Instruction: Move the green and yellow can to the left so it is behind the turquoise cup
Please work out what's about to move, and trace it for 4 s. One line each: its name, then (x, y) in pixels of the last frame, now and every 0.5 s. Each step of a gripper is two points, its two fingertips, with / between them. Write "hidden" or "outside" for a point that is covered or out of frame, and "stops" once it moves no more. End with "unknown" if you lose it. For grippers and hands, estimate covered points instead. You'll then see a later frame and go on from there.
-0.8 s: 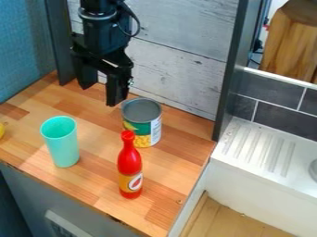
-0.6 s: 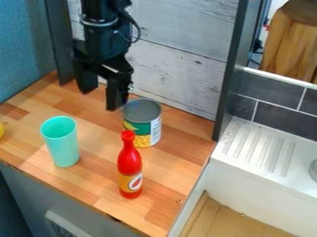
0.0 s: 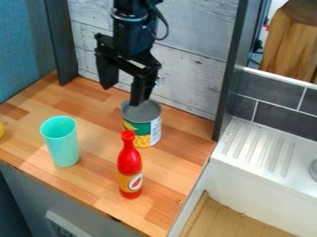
green and yellow can: (142, 123) (142, 123) (142, 123) (142, 123) (140, 122) (94, 104) (82, 98) stops
black robot gripper: (107, 88)/(136, 104) (137, 104)/(165, 122) (154, 118)/(182, 136) (160, 130)/(186, 148) (155, 133)/(180, 150) (105, 106)/(130, 119) (70, 92)/(98, 102) (58, 91)/(86, 105) (46, 91)/(74, 107)

